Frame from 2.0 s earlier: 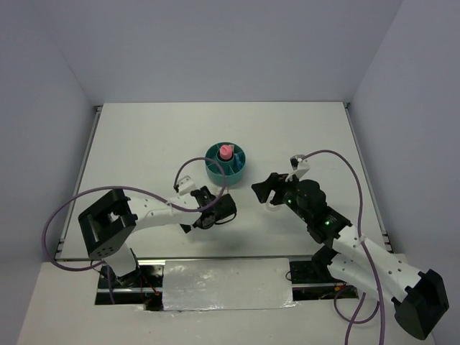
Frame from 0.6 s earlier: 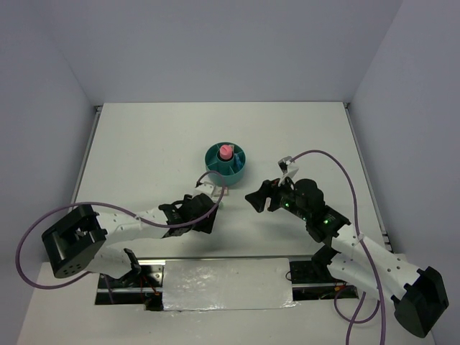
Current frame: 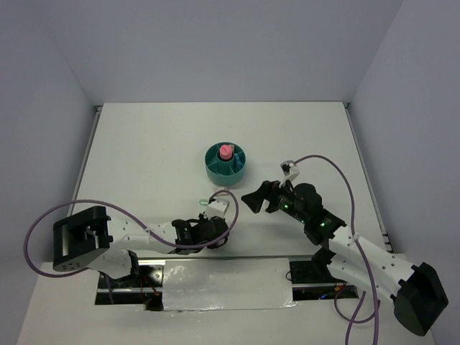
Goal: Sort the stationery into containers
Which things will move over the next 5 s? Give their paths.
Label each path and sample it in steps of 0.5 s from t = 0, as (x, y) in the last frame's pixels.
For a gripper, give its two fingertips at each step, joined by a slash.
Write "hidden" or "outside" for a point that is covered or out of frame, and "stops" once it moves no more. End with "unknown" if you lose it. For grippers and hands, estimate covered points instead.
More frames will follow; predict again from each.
pink highlighter: hidden (220, 215) (220, 215) (220, 216) (242, 177) hidden (241, 160) stops
robot's left gripper: (211, 231)/(218, 234) (216, 221)/(222, 224) (215, 217)/(222, 221) (218, 217)/(224, 221) (197, 210)/(222, 215) (185, 208)/(210, 208) (185, 207)/(210, 207) (183, 205)/(208, 205) (192, 206)/(217, 208) (202, 206)/(221, 195) (199, 216)/(213, 203)
robot's right gripper: (242, 196)/(259, 192) (228, 214)/(239, 213) (218, 214)/(226, 213) (218, 209)/(219, 209) (245, 162)/(248, 162) (248, 140)/(252, 140) (242, 143)/(245, 143) (236, 145)/(247, 145) (241, 144)/(256, 143) (259, 161)/(279, 161) (266, 168)/(285, 167)

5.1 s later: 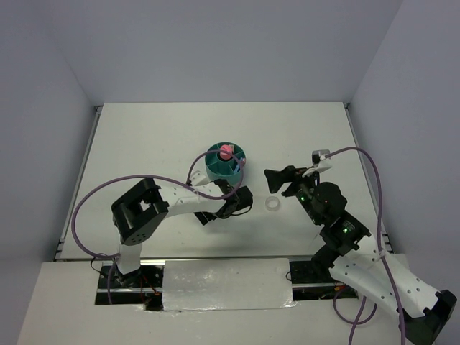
green highlighter: hidden hidden hidden hidden (207, 222) (214, 219) (225, 190) hidden (239, 154) stops
robot's left gripper: (200, 215)/(214, 203) (204, 212)/(218, 200) (203, 212)/(212, 204) (189, 224)/(196, 220) (202, 227)/(209, 228) (211, 222)/(217, 225) (197, 216)/(216, 222) (185, 219)/(209, 220) (190, 207)/(215, 205) (197, 197)/(222, 197) (207, 196)/(230, 194)
robot's right gripper: (265, 169)/(285, 168) (261, 174)/(279, 172) (260, 175)/(278, 172) (251, 182)/(271, 179) (218, 208)/(236, 206) (211, 209)/(212, 209) (221, 181)/(224, 181) (244, 136)/(247, 136) (241, 140)/(244, 140) (235, 140)/(249, 140) (258, 154)/(281, 154)

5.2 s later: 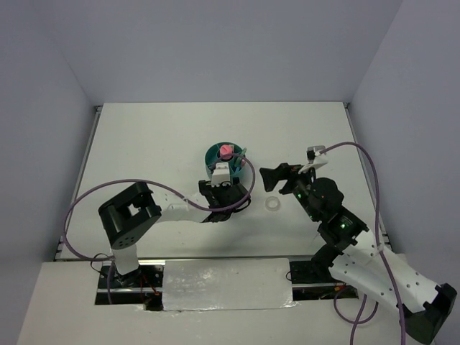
small white staple box: hidden hidden hidden hidden hidden (208, 141) hidden (213, 150) (213, 152) (211, 159) (211, 159)
robot's left gripper: (209, 194)/(232, 192) (211, 192)/(230, 188) (211, 203)/(225, 202) (195, 171)/(210, 171) (184, 156)/(195, 145) (197, 159)/(204, 146) (205, 156)/(213, 143) (208, 158)/(215, 146) (207, 159)/(216, 145) (207, 158)/(218, 141) (191, 145)/(210, 128)
robot's right gripper: (261, 167)/(284, 165) (261, 177)/(281, 170) (262, 179)/(281, 172) (262, 179)/(282, 171) (261, 181)/(280, 174) (261, 182)/(280, 175) (261, 183)/(280, 176) (261, 183)/(280, 176) (260, 183)/(280, 176) (258, 182)/(278, 176) (269, 188)/(288, 190)

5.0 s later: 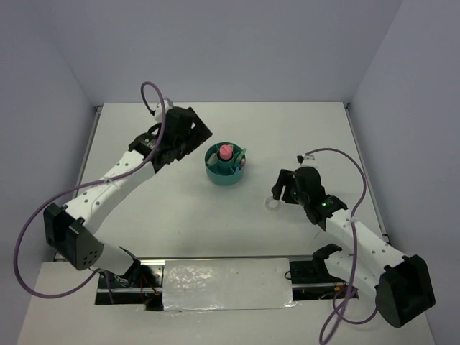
clear tape roll: (272, 203) (272, 203) (264, 200) (245, 195) (236, 197) (223, 182) (211, 172) (211, 171) hidden hidden hidden
robot's left gripper: (190, 148)/(210, 132) (172, 190)/(197, 186) (183, 201)/(206, 199) (218, 204)/(233, 205) (230, 203)/(235, 204) (228, 199)/(233, 199) (203, 175)/(208, 170) (211, 172)/(215, 166) (220, 169)/(223, 164) (220, 178)/(229, 165) (211, 173)/(229, 158)
robot's right gripper: (272, 189)/(289, 191) (274, 200)/(284, 202) (273, 201)/(274, 201) (247, 193)/(248, 193) (239, 196)/(240, 196) (232, 198)/(253, 193) (261, 184)/(284, 186) (267, 187)/(290, 188) stops

